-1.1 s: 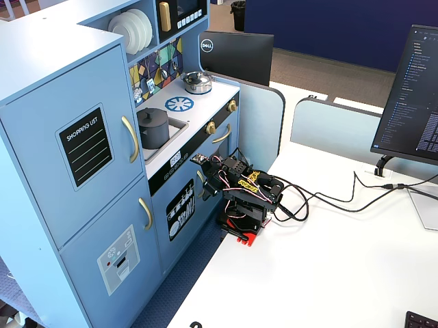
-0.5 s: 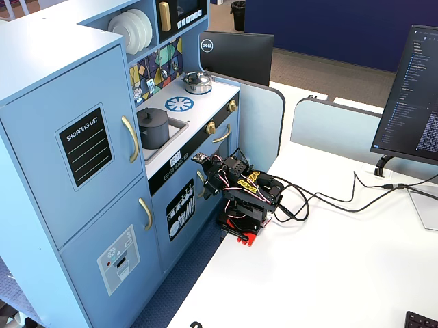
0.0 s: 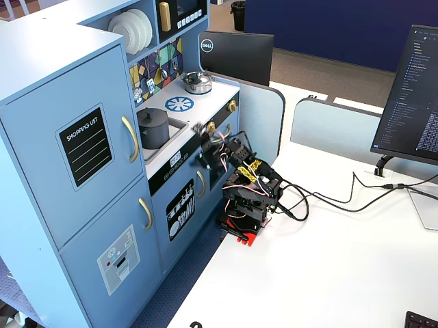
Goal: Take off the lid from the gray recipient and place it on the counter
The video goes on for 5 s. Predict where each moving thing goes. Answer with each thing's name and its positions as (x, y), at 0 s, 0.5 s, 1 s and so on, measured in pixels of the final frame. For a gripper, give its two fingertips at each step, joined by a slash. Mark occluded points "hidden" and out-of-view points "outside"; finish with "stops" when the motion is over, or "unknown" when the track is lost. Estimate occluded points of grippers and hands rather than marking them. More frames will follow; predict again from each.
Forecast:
gray pot lid: (151, 117) (151, 117) (151, 117) (151, 117) (151, 117) (151, 113) (161, 104) (186, 95) (191, 100) (189, 108) (189, 111)
black robot gripper: (190, 165)/(192, 163) (169, 120)/(176, 115) (157, 118)/(166, 110) (148, 120)/(159, 111) (143, 120)/(150, 114) (143, 115)/(145, 110) (154, 104)/(156, 100) (181, 94)/(184, 92) (185, 99)/(189, 97) (183, 108)/(187, 105) (184, 111)/(189, 108)

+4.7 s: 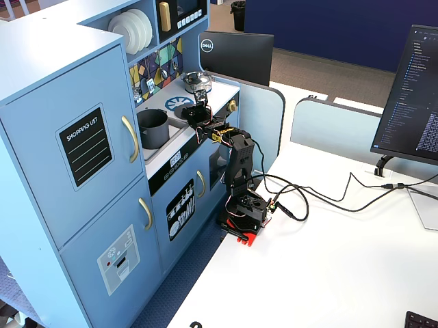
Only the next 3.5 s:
black robot gripper: (183, 111)/(187, 109) (184, 111)/(190, 108) (185, 110)/(194, 108) (190, 136)/(195, 134) (190, 182)/(192, 179) (195, 199)/(196, 196) (202, 201)/(203, 198) (204, 200)/(205, 198)

